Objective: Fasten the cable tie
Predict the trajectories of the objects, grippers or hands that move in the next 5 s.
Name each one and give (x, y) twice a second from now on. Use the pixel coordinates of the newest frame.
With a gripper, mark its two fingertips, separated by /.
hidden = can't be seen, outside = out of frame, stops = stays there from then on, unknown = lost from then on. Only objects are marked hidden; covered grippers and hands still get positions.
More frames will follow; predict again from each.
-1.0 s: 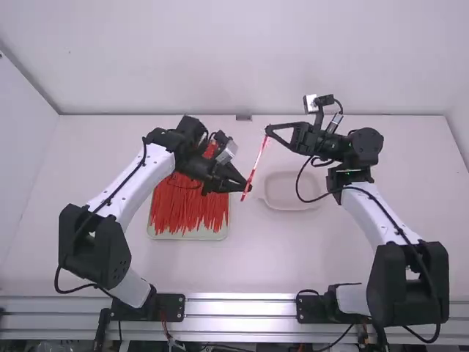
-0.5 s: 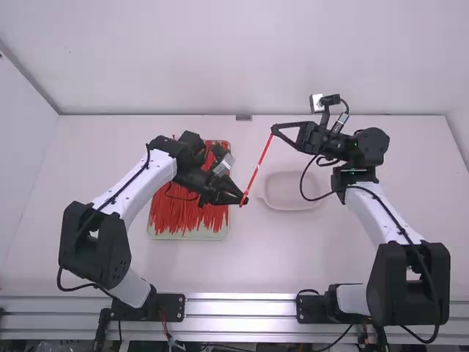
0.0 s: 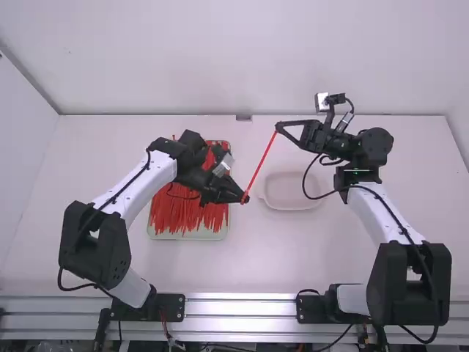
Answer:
red cable tie: (259, 168) (265, 143) (270, 117) (271, 110) (267, 114) (282, 117) (291, 134) (298, 161) (291, 159) (289, 170) (288, 182)
robot's left gripper: (249, 200)/(249, 200) (255, 177)/(255, 177) (262, 151)/(262, 151) (264, 143)/(264, 143) (264, 141)/(263, 152) (263, 128)/(263, 157) (250, 143)/(253, 164) (241, 151)/(246, 168) (230, 143)/(238, 161) (229, 142)/(237, 159) (229, 137)/(238, 155)
robot's right gripper: (278, 125)/(278, 125) (284, 121)/(283, 122) (271, 132)/(270, 131) (258, 133)/(257, 132) (259, 132)/(259, 132) (272, 132)/(272, 132) (282, 152)/(282, 152) (289, 176)/(289, 176) (287, 173)/(287, 173) (287, 185)/(287, 185) (275, 181)/(299, 185)

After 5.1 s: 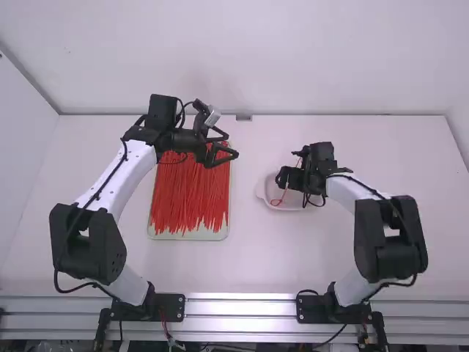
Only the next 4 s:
robot's left gripper: (229, 137)/(238, 154) (224, 136)/(235, 148) (222, 132)/(233, 145) (201, 128)/(214, 137) (187, 133)/(199, 141) (172, 165)/(176, 166) (157, 191)/(157, 191) (157, 207)/(157, 207) (154, 203)/(154, 203)
robot's right gripper: (277, 178)/(301, 182) (288, 175)/(315, 180) (282, 182)/(310, 185) (312, 176)/(337, 178) (330, 181)/(345, 181) (331, 204)/(334, 204) (334, 205)/(334, 205) (338, 201)/(338, 201) (338, 201)/(338, 201)

